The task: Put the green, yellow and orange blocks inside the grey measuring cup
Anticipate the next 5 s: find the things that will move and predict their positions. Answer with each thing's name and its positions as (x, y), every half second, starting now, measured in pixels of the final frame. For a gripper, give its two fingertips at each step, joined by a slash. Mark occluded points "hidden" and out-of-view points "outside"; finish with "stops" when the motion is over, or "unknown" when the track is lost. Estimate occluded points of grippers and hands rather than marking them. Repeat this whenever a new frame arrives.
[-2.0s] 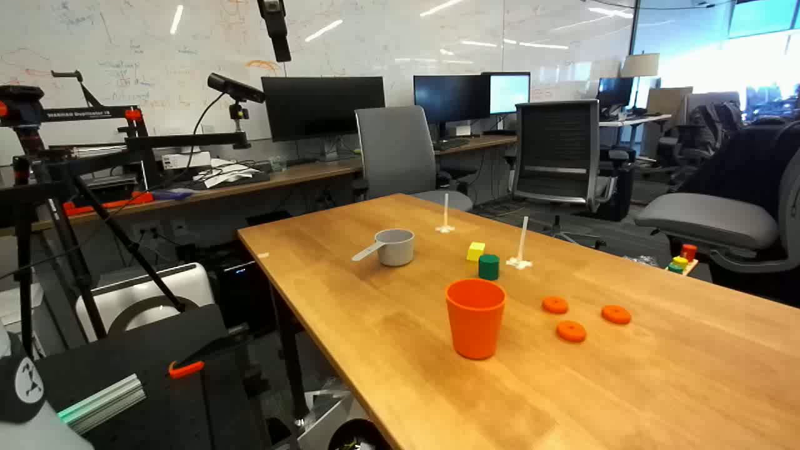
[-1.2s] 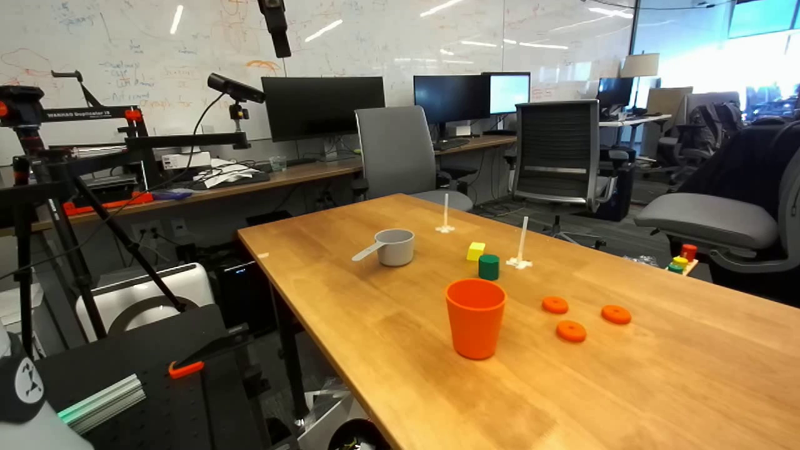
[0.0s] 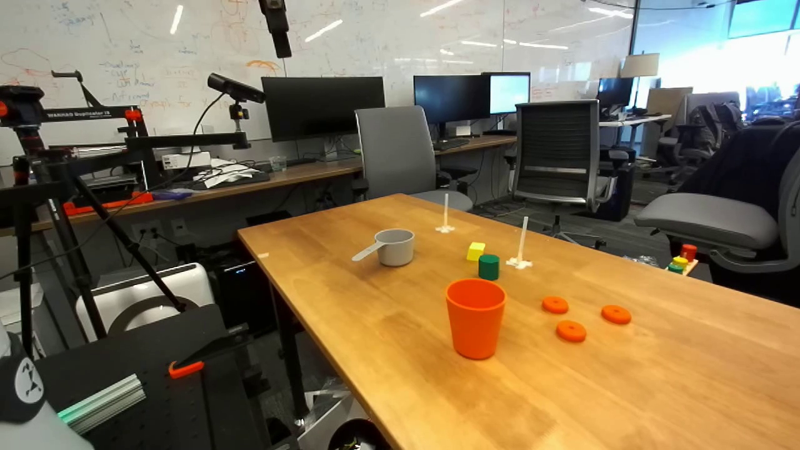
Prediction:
gripper: (282, 29)/(286, 54) (322, 61)/(315, 74) (389, 91)/(373, 105) (447, 107)/(428, 120) (457, 140)/(439, 148) (472, 180)/(456, 182) (482, 215)/(475, 208) (487, 226)/(481, 218) (511, 255)/(514, 241) (492, 260)/(502, 246) (483, 265)/(498, 251)

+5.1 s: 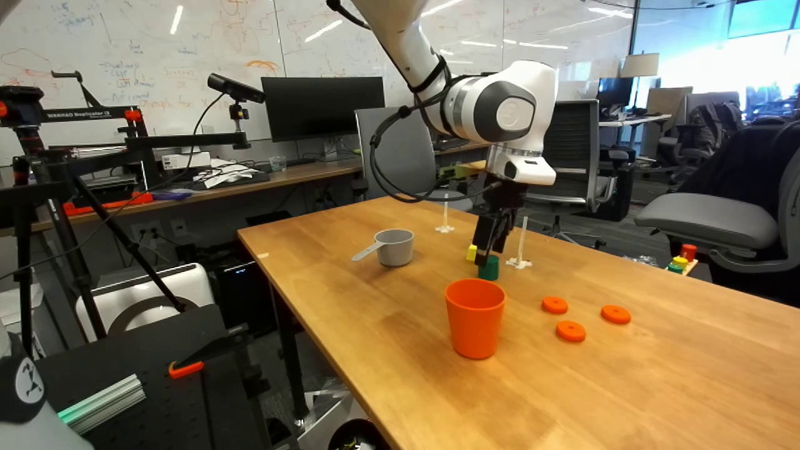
green cylinder block: (489, 266) (474, 241) (460, 216) (443, 199) (413, 212) (385, 224) (388, 233) (390, 241) (392, 249) stops
gripper: (481, 266)/(497, 253) (478, 275)/(490, 266) (476, 257)/(483, 250) (435, 196)/(440, 189) (389, 213)/(396, 207) (378, 225)/(385, 220) (393, 231)/(405, 222) (443, 235)/(453, 224) (471, 225)/(480, 213) (480, 248)/(489, 235) (481, 261)/(489, 247)

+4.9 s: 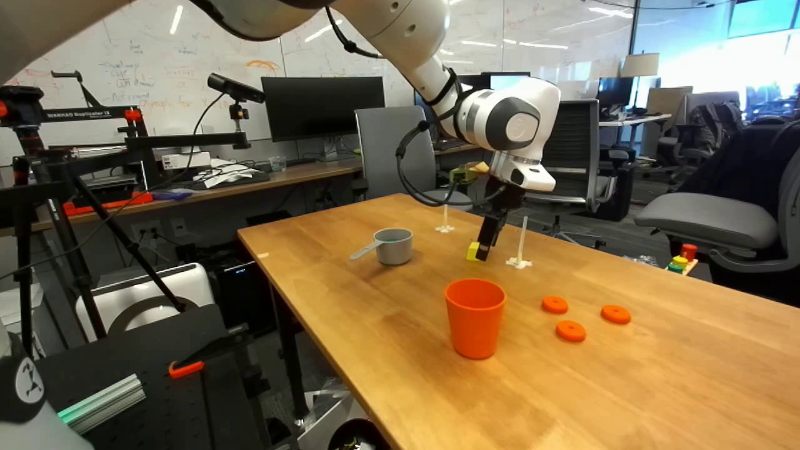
yellow block: (475, 251) (475, 251) (469, 242) (435, 226) (412, 207) (396, 183) (396, 198) (395, 213) (396, 224) (397, 230) (398, 236)
gripper: (481, 260)/(490, 246) (474, 262)/(482, 250) (464, 249)/(468, 243) (427, 233)/(431, 228) (407, 210)/(412, 206) (387, 189)/(392, 184) (382, 215)/(388, 210) (386, 228)/(392, 222) (388, 228)/(393, 222) (388, 235)/(393, 229) (388, 237)/(396, 224)

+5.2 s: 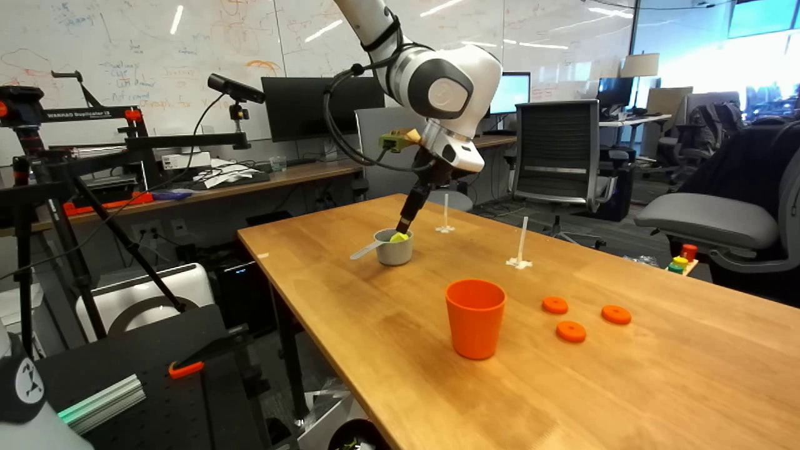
gripper: (401, 232)/(410, 217) (453, 221)/(461, 206) (488, 262)/(495, 244) (498, 296)/(505, 276) (489, 307)/(488, 293) (510, 302)/(504, 289) (515, 306)/(505, 292) (529, 295)/(515, 282) (524, 295)/(511, 281) (511, 301)/(506, 282) (507, 300)/(505, 282)

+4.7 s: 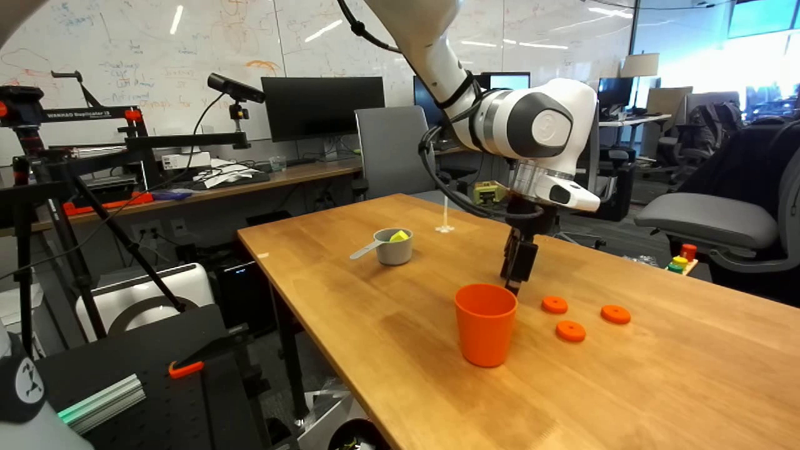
gripper: (509, 300)/(505, 282) (505, 300)/(505, 282) (496, 290)/(497, 275) (489, 285)/(497, 267) (468, 263)/(489, 243) (462, 254)/(487, 235) (455, 239)/(488, 221) (444, 235)/(480, 219) (448, 244)/(490, 231) (454, 258)/(499, 251) (471, 278)/(521, 278)

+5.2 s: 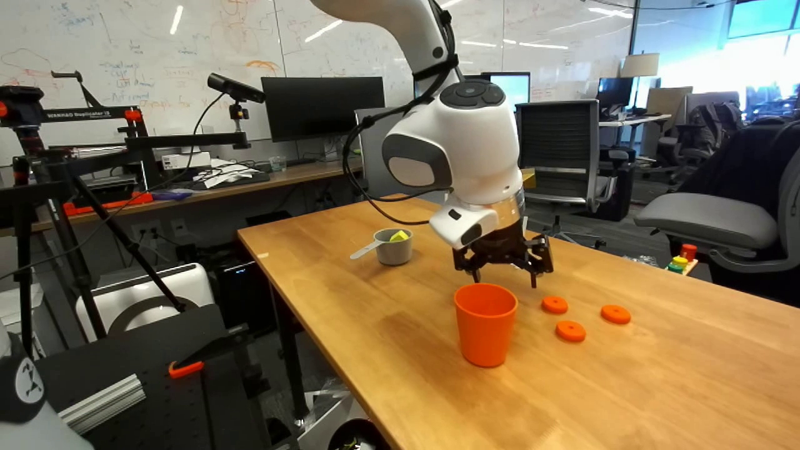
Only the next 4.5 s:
gripper: (478, 282)/(529, 284) (456, 277)/(504, 280) (438, 280)/(484, 284) (443, 286)/(491, 288) (460, 290)/(511, 289) (458, 304)/(511, 305) (474, 312)/(519, 312) (493, 314)/(515, 312) (486, 300)/(507, 297) (460, 261)/(478, 255)

